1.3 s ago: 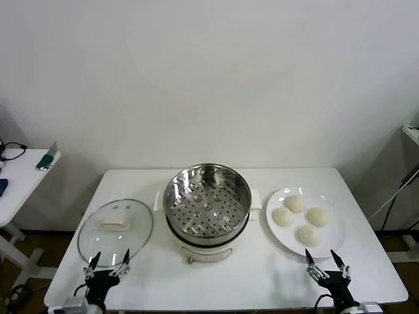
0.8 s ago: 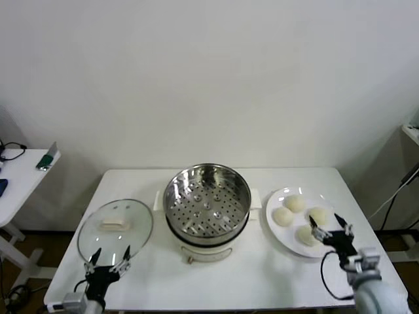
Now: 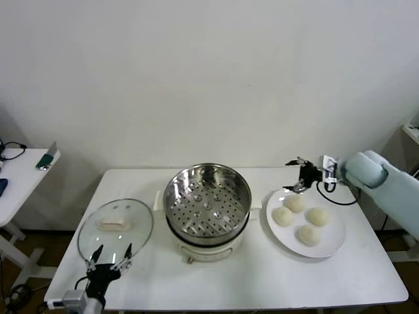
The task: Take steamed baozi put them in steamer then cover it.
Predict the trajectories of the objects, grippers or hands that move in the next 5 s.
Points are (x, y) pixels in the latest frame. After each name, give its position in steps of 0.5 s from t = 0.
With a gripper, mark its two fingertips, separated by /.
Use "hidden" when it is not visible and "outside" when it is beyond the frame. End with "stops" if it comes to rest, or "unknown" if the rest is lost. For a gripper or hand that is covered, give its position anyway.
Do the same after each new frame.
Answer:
white baozi: (295, 203) (295, 203) (294, 203) (293, 202) (292, 200) (279, 190) (249, 169) (230, 167) (220, 178) (209, 189) (206, 188)
robot's left gripper: (103, 241)/(131, 240) (100, 240)/(128, 239) (100, 241)/(128, 240) (99, 240)/(127, 239) (98, 240)/(126, 239) (100, 240)/(128, 239) (102, 238)/(130, 237) (102, 236)/(130, 235) (102, 236)/(130, 235) (102, 234)/(130, 233) (104, 233)/(132, 232)
robot's right gripper: (292, 176)/(293, 198) (298, 190)/(304, 211) (296, 193)/(302, 213) (296, 195)/(301, 214) (297, 197)/(301, 212) (288, 169)/(296, 184) (239, 154)/(256, 166) (208, 177)/(228, 182) (205, 186)/(224, 190) (202, 188)/(221, 191) (200, 183)/(223, 188)

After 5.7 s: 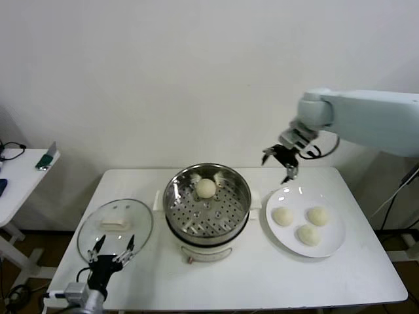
white baozi: (283, 217) (283, 217) (283, 217) (282, 216) (276, 205) (261, 181) (237, 168) (203, 184) (197, 192) (191, 200) (188, 205)
robot's right gripper: (279, 173)/(295, 194) (298, 198)/(305, 221) (289, 206)/(293, 227) (286, 209)/(288, 227) (286, 209)/(289, 225) (283, 170)/(287, 187) (227, 164)/(231, 183) (199, 184)/(203, 203) (192, 195)/(196, 213) (191, 192)/(195, 215) (228, 179)/(234, 202)

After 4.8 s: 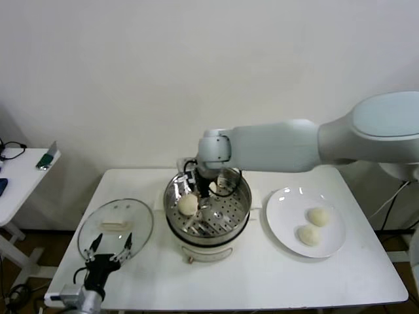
white baozi: (309, 235) (309, 235) (309, 235) (308, 235) (307, 234) (306, 233) (306, 227) (284, 184) (236, 189) (206, 215) (206, 222)
robot's right gripper: (203, 185)/(209, 208) (277, 182)/(286, 206) (315, 210)/(324, 236) (313, 219)/(320, 244) (309, 224)/(315, 247) (309, 227)/(315, 247) (308, 224)/(314, 242) (280, 173)/(293, 190) (218, 181)/(238, 192) (198, 214)/(220, 219) (200, 227)/(221, 230)

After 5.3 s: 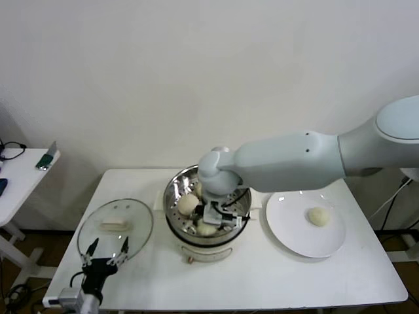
white baozi: (318, 217) (318, 217) (318, 217) (318, 217) (318, 217) (318, 217) (308, 211) (284, 195) (260, 180) (238, 182) (228, 201)
robot's right gripper: (199, 226)/(223, 231) (216, 203)/(242, 214) (291, 179)/(308, 201) (324, 194)/(335, 217) (324, 205)/(332, 226) (320, 207)/(327, 227) (319, 210)/(325, 226) (315, 195)/(320, 211) (275, 162)/(280, 180) (237, 178)/(242, 197) (229, 196)/(235, 214)

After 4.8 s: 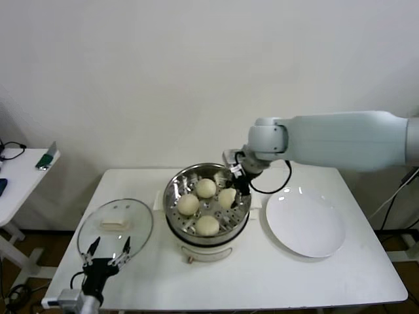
robot's left gripper: (100, 234)/(129, 233) (100, 234)/(129, 233) (99, 232)/(128, 231) (96, 227)/(126, 226) (90, 219)/(121, 219) (85, 215)/(117, 217) (71, 211)/(104, 217) (89, 214)/(106, 225) (105, 218)/(114, 230) (110, 212)/(116, 224) (109, 205)/(114, 218)
robot's right gripper: (230, 192)/(236, 210) (230, 197)/(236, 215) (225, 189)/(233, 212) (222, 156)/(219, 180) (264, 136)/(247, 153) (308, 169)/(286, 179) (320, 227)/(295, 233) (320, 244)/(295, 248) (324, 249)/(297, 252) (328, 253)/(301, 255) (329, 255)/(302, 257)

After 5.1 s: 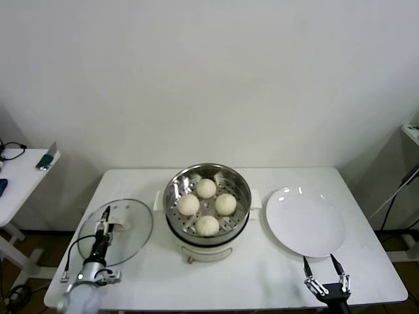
glass lid with white handle: (115, 233) (115, 233) (105, 231) (82, 209) (113, 186) (163, 189) (200, 194) (212, 198) (208, 200) stops
robot's left gripper: (109, 204)/(114, 217) (111, 210)/(112, 215) (105, 211)/(106, 212) (78, 188)/(79, 189) (99, 160)/(100, 162) (155, 160)/(157, 162) (192, 165)/(193, 166) (207, 171)/(207, 173) (204, 172)/(205, 174) (203, 174)/(204, 175) (204, 172)/(206, 182)

